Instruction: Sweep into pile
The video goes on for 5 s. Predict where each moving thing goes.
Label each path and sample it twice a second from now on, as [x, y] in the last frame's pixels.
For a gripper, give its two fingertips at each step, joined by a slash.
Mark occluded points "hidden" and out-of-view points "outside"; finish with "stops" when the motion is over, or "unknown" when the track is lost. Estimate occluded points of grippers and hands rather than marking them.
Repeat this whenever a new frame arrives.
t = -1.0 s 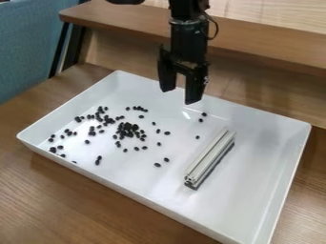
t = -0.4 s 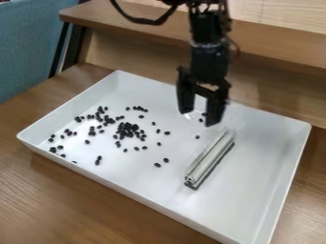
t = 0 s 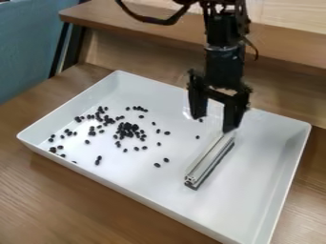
silver aluminum bar: [210, 157] [210, 157] [210, 157] [211, 158] [213, 158] [207, 160] [190, 160] [168, 146] [145, 134] [120, 131] [99, 128]
small black beans: [115, 130] [115, 130] [115, 130] [115, 130] [115, 130] [115, 130] [115, 130] [113, 130] [110, 128] [100, 126] [90, 124]
black robot gripper: [198, 118]/[230, 132] [190, 132]/[222, 148] [199, 140]/[232, 154] [204, 152]/[234, 167] [210, 156]/[226, 164] [204, 156]/[219, 165] [187, 154]/[201, 163] [164, 139]/[177, 148] [141, 129]/[154, 137] [115, 126]/[129, 134] [94, 122]/[108, 130]

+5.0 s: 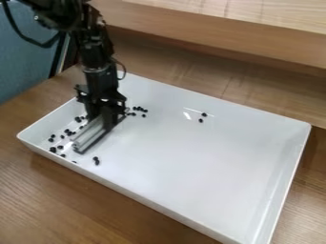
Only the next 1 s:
silver aluminum bar: [99, 128] [85, 127] [85, 127]
small black beans: [90, 124] [83, 123] [83, 123]
black robot gripper: [94, 122]/[108, 130] [80, 121]/[95, 129] [83, 119]/[103, 128]

